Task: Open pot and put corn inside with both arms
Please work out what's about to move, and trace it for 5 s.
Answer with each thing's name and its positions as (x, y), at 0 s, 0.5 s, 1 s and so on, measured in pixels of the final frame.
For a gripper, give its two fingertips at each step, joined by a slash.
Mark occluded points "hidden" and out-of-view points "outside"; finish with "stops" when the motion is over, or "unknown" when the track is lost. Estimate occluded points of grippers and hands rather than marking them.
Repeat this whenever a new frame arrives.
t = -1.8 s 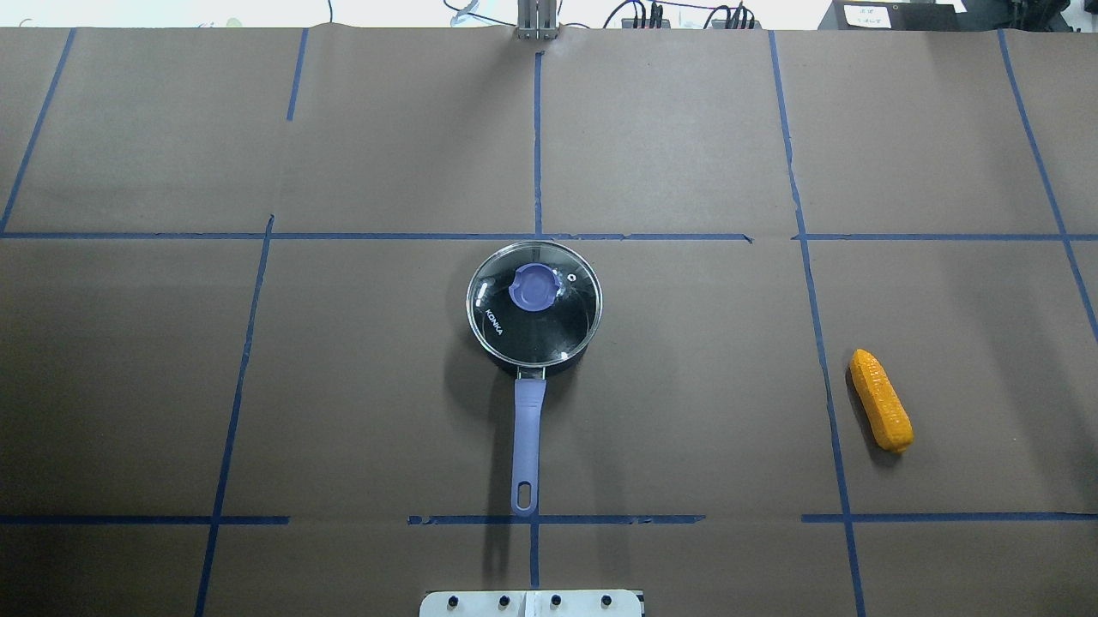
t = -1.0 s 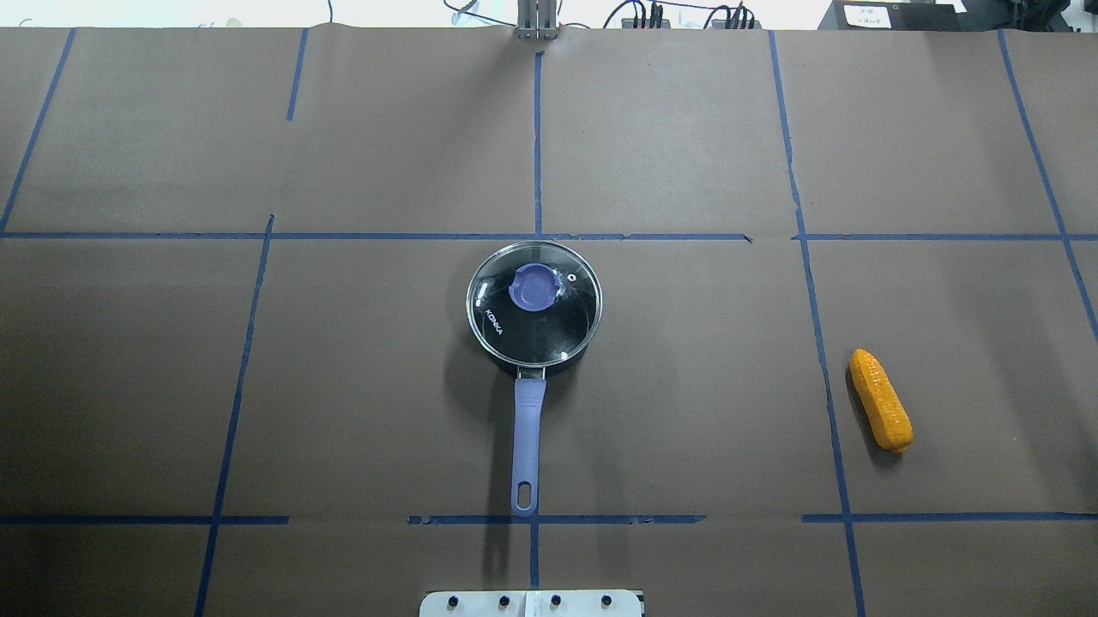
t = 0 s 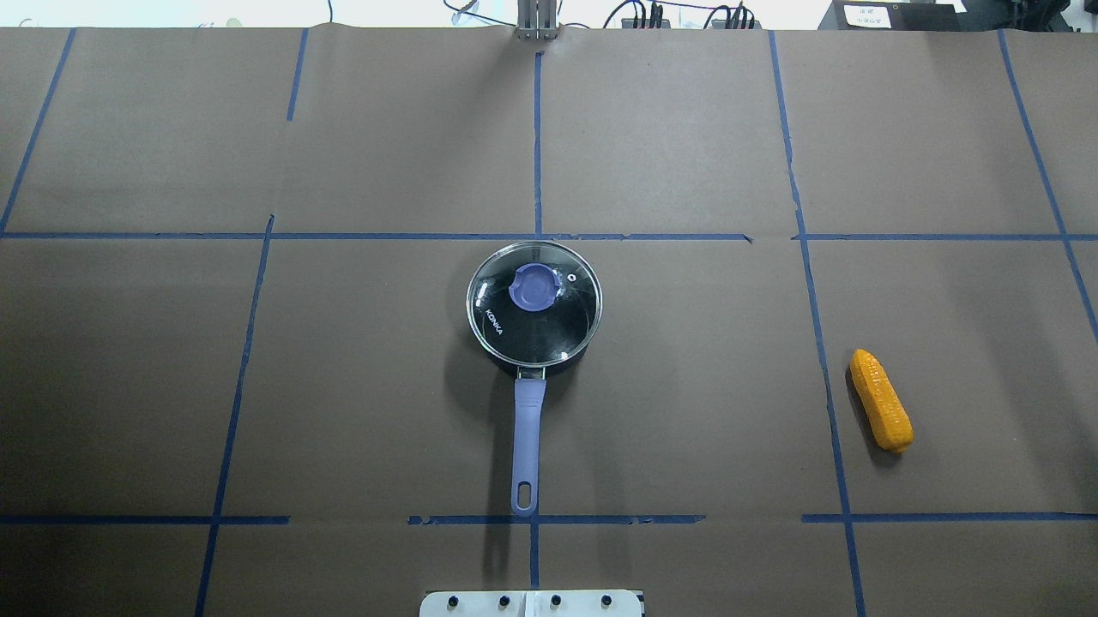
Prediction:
glass lid with blue knob: (534, 303) (534, 303) (534, 303) (534, 303) (534, 303) (534, 303) (534, 303) (534, 303) (473, 310) (398, 319) (322, 327)
robot's left gripper: outside outside outside (145, 247)/(216, 245) (389, 287)/(464, 285) (489, 273)/(562, 270) (501, 279)/(571, 277) (500, 290)/(567, 289) (512, 288)/(561, 287) (436, 267)/(488, 267) (289, 306)/(339, 314)

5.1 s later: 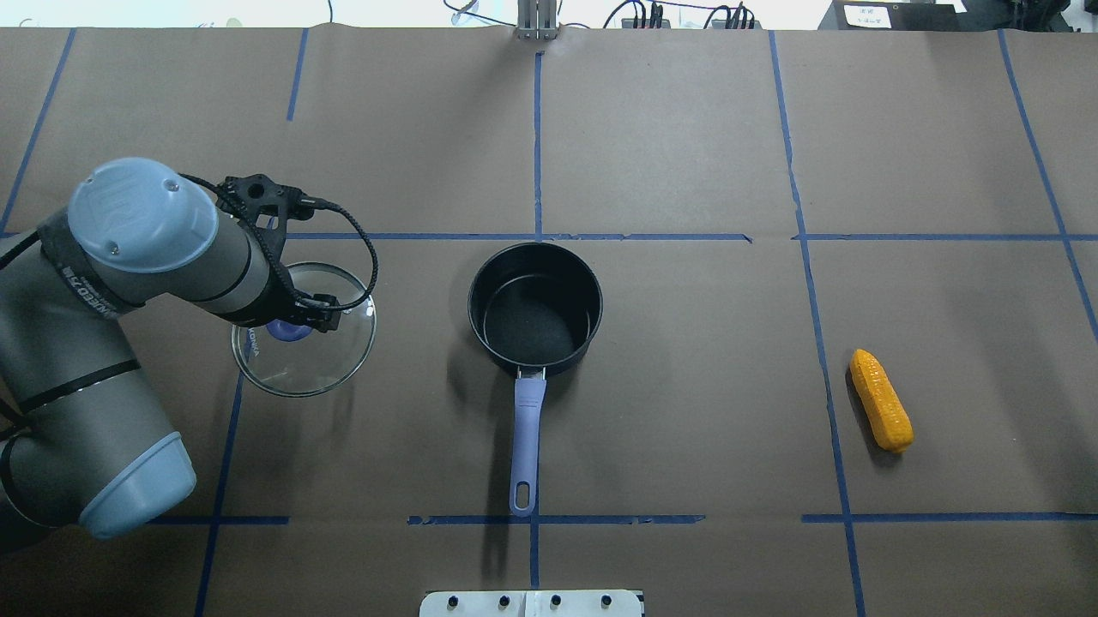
glass lid with blue knob: (304, 329) (311, 351) stops
yellow corn cob: (880, 401) (880, 401) (880, 401) (880, 401) (880, 401) (880, 401) (880, 401) (853, 393) (776, 368) (699, 344) (626, 328)
robot's left gripper: (275, 315)/(324, 324) (282, 339)/(327, 345) (289, 340)/(333, 346) (275, 332)/(338, 340) (178, 313)/(248, 318) (106, 300)/(179, 304) (100, 298)/(173, 302) (101, 297)/(174, 301) (99, 295)/(173, 299) (86, 289)/(161, 293) (80, 291)/(155, 295)
robot's right gripper: outside outside outside outside (1046, 302)/outside (894, 352)/(955, 352) (854, 389)/(915, 386) (850, 399)/(905, 395) (856, 398)/(881, 397) (730, 348)/(755, 353) (561, 306)/(587, 316)

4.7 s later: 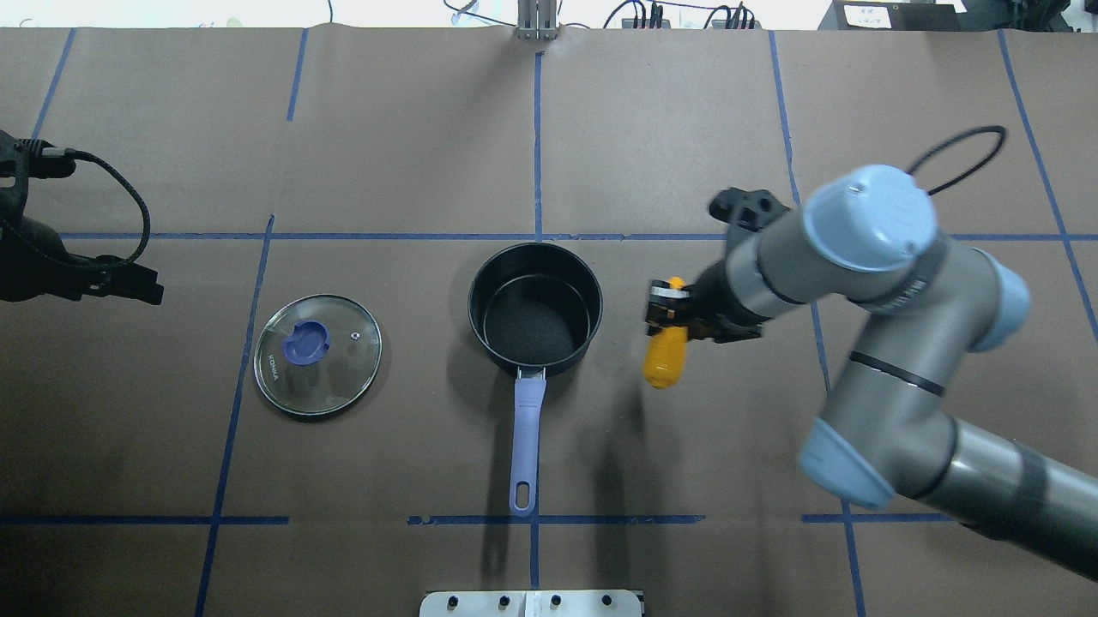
yellow corn cob: (667, 334) (597, 324) (530, 314) (538, 319) (548, 321) stops
robot's left gripper: (82, 291)/(157, 295) (81, 291)/(156, 294) (82, 290)/(158, 293) (78, 292)/(154, 296) (13, 287)/(87, 306) outside outside outside outside stops
robot's right gripper: (648, 327)/(674, 335) (535, 300)/(561, 311) (520, 302)/(545, 312) (522, 307)/(568, 325) (683, 275)/(747, 299) (968, 281)/(1033, 285) outside outside outside outside outside

